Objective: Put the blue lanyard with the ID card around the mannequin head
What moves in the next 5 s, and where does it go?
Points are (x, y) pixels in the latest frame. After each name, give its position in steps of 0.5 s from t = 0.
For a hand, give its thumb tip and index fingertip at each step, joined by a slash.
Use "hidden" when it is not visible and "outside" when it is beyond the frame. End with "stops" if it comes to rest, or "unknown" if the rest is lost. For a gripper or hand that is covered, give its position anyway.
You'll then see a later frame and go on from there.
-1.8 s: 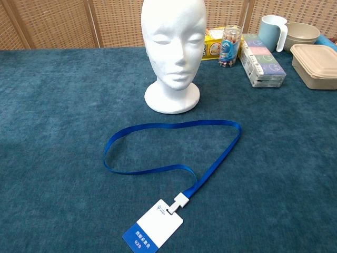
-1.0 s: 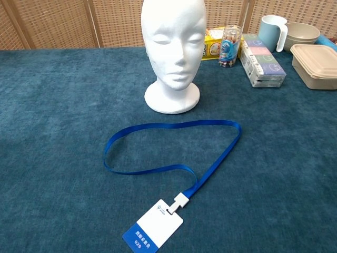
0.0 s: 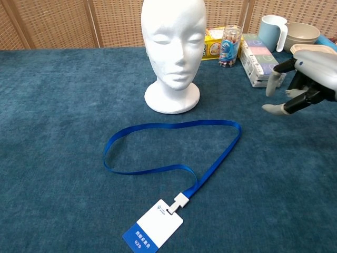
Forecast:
right robot hand: (263, 107)/(269, 95) (242, 116)/(249, 107) (233, 122)/(240, 113) (226, 126)/(233, 117) (224, 126)/(231, 119) (226, 125)/(233, 121) (230, 125)/(236, 122) (233, 124)/(239, 123) (234, 124)/(240, 124) (233, 125)/(239, 124) (228, 125)/(234, 123)

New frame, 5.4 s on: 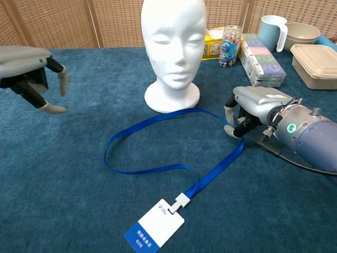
left robot hand: (65, 110)/(63, 94) (94, 121)/(90, 111) (110, 131)/(105, 122) (116, 135)/(111, 127) (120, 137)/(114, 129) (123, 135)/(117, 127) (122, 135)/(117, 126) (125, 136)/(119, 127) (125, 137)/(120, 127) stops
right robot hand: (225, 127)/(231, 125) (228, 128)/(233, 127) (231, 130)/(236, 129) stops

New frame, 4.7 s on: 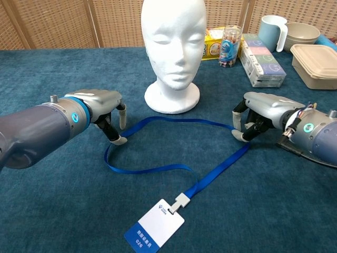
blue lanyard with ID card: (172, 182) (172, 182) (172, 182) (172, 183) (171, 185) (169, 186) (165, 179) (161, 163) (163, 113) (170, 77) (176, 54)
left robot hand: (126, 140)/(123, 128) (125, 139)/(122, 129) (123, 138)/(120, 133) (121, 136)/(116, 134) (120, 138)/(113, 136) (116, 137)/(108, 135) (110, 116)/(102, 115) (100, 79)/(90, 77) (83, 13)/(71, 13) outside outside
right robot hand: (233, 131)/(237, 130) (232, 130)/(237, 129) (232, 130)/(236, 129) (231, 129)/(236, 128) (230, 128)/(235, 126) (226, 126)/(231, 125) (219, 115)/(223, 114) (219, 90)/(224, 86) (234, 24)/(239, 17) outside outside

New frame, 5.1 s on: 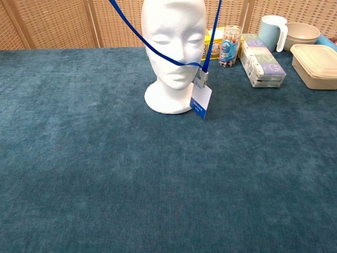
blue lanyard with ID card: (177, 50) (175, 51) (175, 53) (177, 53) (179, 53) (177, 54) (180, 62) (182, 89) (182, 95) stops
left robot hand: outside outside outside outside outside outside (114, 13)/(108, 2) (114, 18)/(112, 0) (85, 23)/(84, 0) outside outside

